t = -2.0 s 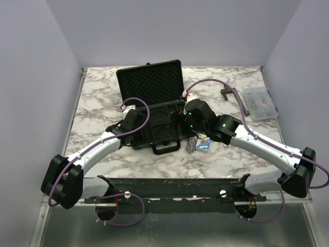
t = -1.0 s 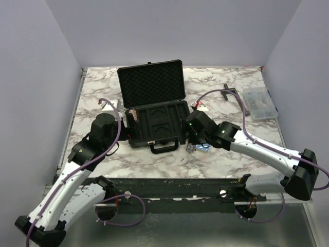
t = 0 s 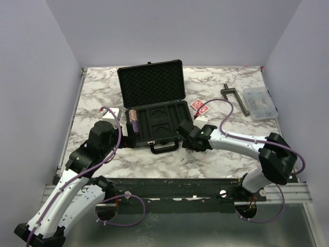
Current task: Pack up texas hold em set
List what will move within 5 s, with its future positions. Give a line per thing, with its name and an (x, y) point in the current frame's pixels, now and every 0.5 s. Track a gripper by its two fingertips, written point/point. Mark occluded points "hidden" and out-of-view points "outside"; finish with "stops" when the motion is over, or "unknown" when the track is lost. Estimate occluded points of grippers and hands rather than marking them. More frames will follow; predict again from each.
grey poker chip stack: hidden hidden hidden (191, 145) (190, 146) hidden hidden (186, 144) (168, 126) (153, 123) (144, 120)
robot's left gripper: (118, 133)/(136, 135) (118, 133)/(136, 135) (118, 133)/(136, 136) (118, 133)/(136, 136) (118, 133)/(136, 136) (118, 134)/(136, 136) (119, 134)/(136, 136) (118, 133)/(136, 136) (113, 132)/(131, 133) stops
robot's right gripper: (187, 144)/(196, 146) (187, 143)/(195, 144) (188, 144)/(194, 144) (190, 144)/(196, 144) (185, 150)/(191, 149) (182, 149)/(189, 149) (182, 151)/(188, 151) (182, 145)/(189, 144) (159, 123)/(166, 122) (142, 122)/(148, 120) (140, 121)/(146, 120)

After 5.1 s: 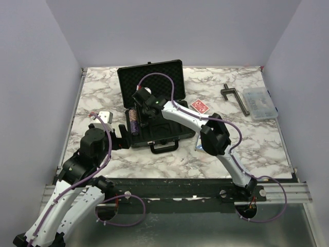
robot's right gripper: (140, 121)/(146, 120) (140, 117)/(147, 116) (139, 113)/(149, 112) (147, 112)/(155, 111) (160, 123)/(166, 122) (150, 134)/(150, 134) (141, 124)/(141, 124) (140, 121)/(140, 121) (145, 123)/(145, 123) (142, 122)/(142, 122) (145, 118)/(151, 116)

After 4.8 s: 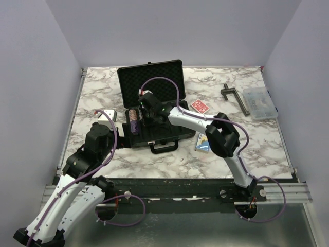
robot's right gripper: (144, 122)/(145, 122) (153, 110)/(164, 107) (178, 120)/(197, 118) (189, 128)/(208, 127) (196, 132)/(215, 133) (200, 137)/(217, 140) (198, 136)/(215, 140) (197, 137)/(213, 141) (200, 140)/(212, 142) (204, 138)/(215, 141) (204, 138)/(216, 141)

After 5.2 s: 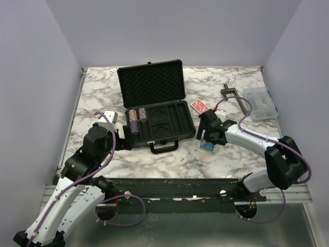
blue card deck: (208, 142) (208, 142) (207, 138) (202, 120) (184, 109) (169, 105) (163, 106) (159, 110) stops
robot's right gripper: (201, 137)/(217, 141) (203, 139)/(216, 143) (203, 137)/(214, 139) (195, 119)/(206, 119) (179, 109)/(188, 104) (166, 109)/(172, 100) (159, 111)/(160, 100) (158, 115)/(157, 105) (157, 114)/(155, 103) (159, 117)/(156, 101) (159, 116)/(160, 98)

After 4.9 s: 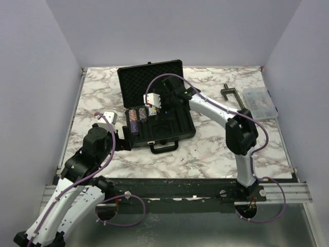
robot's right gripper: (161, 117)/(159, 100) (148, 91)/(157, 87) (150, 93)/(156, 93) (153, 100)/(159, 100) (154, 102)/(159, 102) (154, 104)/(160, 104) (155, 108)/(161, 108) (154, 115)/(160, 114) (156, 117)/(161, 116) (162, 110)/(171, 109) (182, 119)/(198, 118)

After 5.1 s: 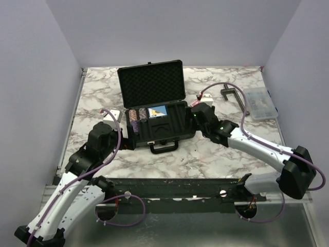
robot's left gripper: (119, 133)/(137, 136) (130, 131)/(146, 135) (131, 124)/(147, 130) (128, 124)/(145, 129) stops
robot's right gripper: (186, 120)/(201, 119) (194, 136)/(212, 137) (195, 157)/(212, 160) (194, 163)/(210, 165) (189, 165)/(203, 165) (189, 165)/(198, 164) (187, 162)/(200, 159) (187, 161)/(198, 160) (188, 161)/(198, 158) stops

